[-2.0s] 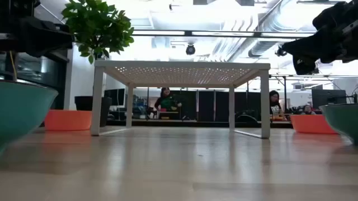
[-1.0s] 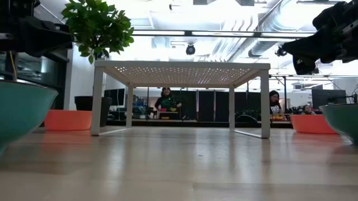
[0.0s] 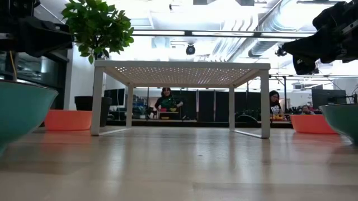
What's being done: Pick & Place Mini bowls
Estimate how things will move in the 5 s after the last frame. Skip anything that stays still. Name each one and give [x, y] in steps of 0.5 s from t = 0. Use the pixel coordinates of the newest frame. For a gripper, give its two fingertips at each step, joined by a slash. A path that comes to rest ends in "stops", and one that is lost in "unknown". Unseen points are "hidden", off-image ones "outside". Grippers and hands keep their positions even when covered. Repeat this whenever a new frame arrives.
robot's right gripper: [283, 48]/[283, 48] [283, 47]/[283, 48] [283, 48]/[283, 48] [281, 48]/[281, 48] [280, 44]/[280, 44] [263, 42]/[263, 42] [256, 54]/[257, 53] [308, 72]/[307, 71] [311, 106]/[317, 106] [296, 114]/[303, 115] [294, 114]/[301, 115]

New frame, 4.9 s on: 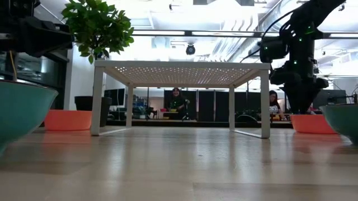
orange plastic bowl: [315, 124] [315, 124] [315, 124] [315, 124] [315, 121] [289, 87] [250, 58] [216, 53] [184, 52] [159, 45] [150, 49]
robot's right gripper: [295, 114]/[302, 115] [295, 124]/[303, 122] [294, 123]/[302, 122] [300, 122]/[303, 122] [307, 121]/[307, 121] [284, 83]/[284, 83] [245, 49]/[245, 49] [210, 50]/[210, 50] [192, 48]/[192, 48] [171, 42]/[171, 42] [162, 50]/[162, 50]

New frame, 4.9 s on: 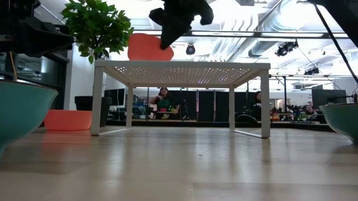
orange plastic bowl: [150, 49] [150, 49] [150, 51] [152, 55] [152, 58] stops
robot's right gripper: [162, 49]/[162, 49] [163, 50]/[163, 50] [161, 49]/[161, 49] [165, 58]/[165, 58] [163, 58]/[160, 58] [167, 42]/[163, 41] [205, 17]/[203, 18] [265, 49]/[261, 51] [320, 63]/[319, 67] outside [357, 108]/outside

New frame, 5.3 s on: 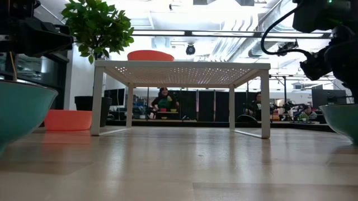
teal ceramic bowl: [354, 123] [354, 123] [357, 122] [330, 62] [259, 14] [214, 42] [213, 54] [214, 57] [212, 57] [206, 56] [209, 57]
robot's right gripper: outside outside outside [340, 43]/[340, 43] [259, 14]/[259, 14] [221, 44]/[221, 44] [223, 52]/[223, 52] [224, 55]/[224, 55] [223, 54]/[223, 54] [218, 55]/[218, 55] [222, 56]/[222, 56]

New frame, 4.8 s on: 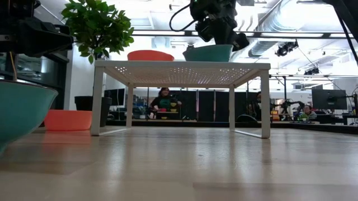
robot's right gripper: [221, 56]/[221, 56] [226, 56]/[226, 56] [226, 58]/[227, 59] [226, 52]/[231, 56] [241, 18]/[244, 23] [329, 29]/[330, 35] outside outside outside outside outside

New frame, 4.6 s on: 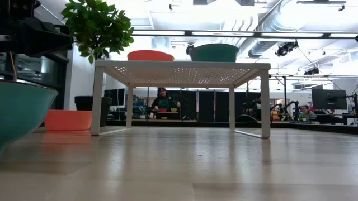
teal ceramic bowl: hidden hidden hidden [357, 98] [338, 43] [271, 8] [243, 10] [228, 19] [216, 25] [213, 33] [214, 43]
robot's right gripper: outside outside outside outside [344, 31]/[344, 31] outside outside [233, 13]/[233, 14] [224, 24]/[224, 24] [224, 30]/[224, 30] [224, 43]/[224, 43]

